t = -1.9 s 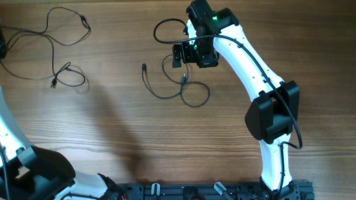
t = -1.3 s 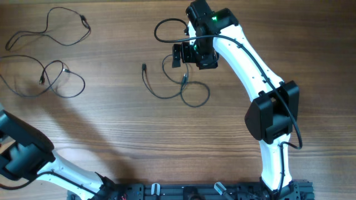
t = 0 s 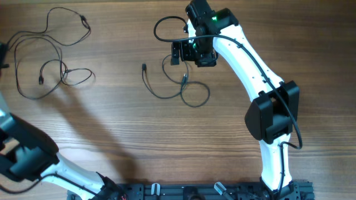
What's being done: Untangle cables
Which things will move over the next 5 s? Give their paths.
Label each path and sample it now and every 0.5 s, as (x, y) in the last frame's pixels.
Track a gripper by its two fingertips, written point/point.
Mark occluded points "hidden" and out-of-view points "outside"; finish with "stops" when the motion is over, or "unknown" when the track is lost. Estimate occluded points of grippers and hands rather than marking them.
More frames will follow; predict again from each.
thin black cable: (49, 68) (48, 68) (43, 71) (38, 69) (38, 69) (37, 69) (34, 68) (31, 79) (30, 82) stops
robot's left gripper: outside (11, 88)/(21, 77) (7, 98)/(7, 97) outside/(4, 65) (53, 67)/(60, 42) (55, 57)/(56, 53) (28, 47)/(28, 47) (1, 78)/(1, 78) (20, 87)/(19, 76) (60, 40)/(74, 17) (131, 49)/(152, 35)
robot's right gripper: (172, 62)/(197, 64) (172, 63)/(197, 66) (171, 63)/(197, 65) (171, 62)/(196, 65) (171, 62)/(196, 64) (171, 62)/(196, 65) (171, 63)/(196, 65) (169, 62)/(194, 65) (168, 63)/(194, 65) (187, 63)/(213, 68) (248, 66)/(285, 70)

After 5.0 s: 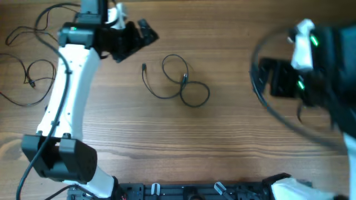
thicker black USB cable: (176, 82) (176, 82) (176, 82) (173, 79) (156, 64) (96, 67) (75, 78) (54, 103) (30, 123) (18, 133) (26, 132)
robot's left gripper: (135, 50)/(157, 37) (176, 68)/(197, 60) (181, 63)/(196, 55) (189, 50)/(189, 50) (162, 14)/(162, 14) (65, 20)/(65, 20) (35, 39)/(35, 39) outside outside outside outside
robot's right gripper: (253, 71)/(291, 75) (267, 88)/(306, 98) (239, 78)/(272, 86) (238, 78)/(271, 86) (237, 76)/(271, 84) (237, 73)/(270, 81) (236, 71)/(269, 79) (236, 69)/(268, 77) (235, 66)/(268, 74) (235, 66)/(268, 75) (234, 62)/(267, 71)

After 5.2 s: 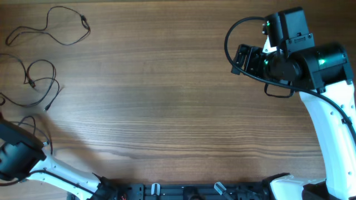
robot's left gripper: outside (2, 125)/(5, 99) outside/(1, 91) (25, 125)/(24, 95) (41, 149)/(32, 123) (42, 163)/(27, 142) (36, 172)/(21, 153) (27, 159)/(21, 148) (18, 150)/(7, 125) (48, 164)/(39, 142) (26, 157)/(23, 145)
robot's right gripper: (234, 62)/(267, 71) (232, 61)/(264, 70) (225, 66)/(256, 75) (224, 68)/(255, 76) (223, 64)/(253, 72) (223, 64)/(254, 73) (223, 64)/(254, 73) (223, 66)/(254, 74) (221, 66)/(251, 74) stops

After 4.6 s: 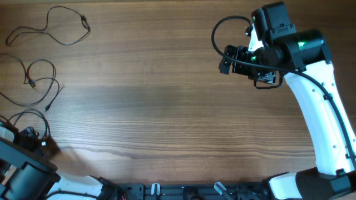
robot's left gripper: (45, 161)/(36, 143) (24, 162)/(21, 143) (10, 143)/(2, 115) (29, 147)/(19, 124) (38, 150)/(22, 128) (38, 171)/(25, 148) (42, 166)/(29, 143) (59, 148)/(44, 125) (55, 137)/(32, 117) (59, 153)/(41, 133) (60, 143)/(43, 123)

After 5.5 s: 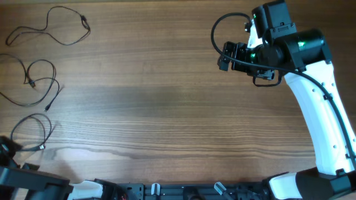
thicker black USB cable: (32, 133) (36, 137) (40, 138) (46, 142) (52, 146) (55, 148) (51, 147) (45, 146) (43, 144) stops
robot's left gripper: (38, 164)/(23, 145) (36, 170)/(17, 152) (45, 148)/(44, 123) (51, 152)/(50, 131) (63, 144)/(59, 132) (59, 135)/(55, 128) (44, 132)/(44, 132) (9, 124)/(9, 124) (29, 112)/(22, 97) (61, 124)/(62, 100) (37, 175)/(26, 152)

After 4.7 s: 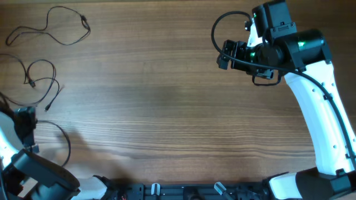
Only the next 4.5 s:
thicker black USB cable: (43, 144) (43, 144) (44, 139) (46, 134) stops
robot's left gripper: (36, 150)/(34, 122) (48, 178)/(38, 157) (48, 160)/(43, 149) (47, 155)/(38, 130) (32, 124)/(28, 95) (81, 83)/(101, 65) (76, 82)/(100, 64) stops
robot's right gripper: (219, 60)/(248, 68) (219, 62)/(249, 69) (219, 62)/(249, 70) (219, 62)/(249, 70) (219, 59)/(248, 67) (218, 56)/(247, 64) (238, 60)/(271, 69) (261, 103)/(293, 112) (247, 92)/(279, 101) (256, 88)/(286, 90)

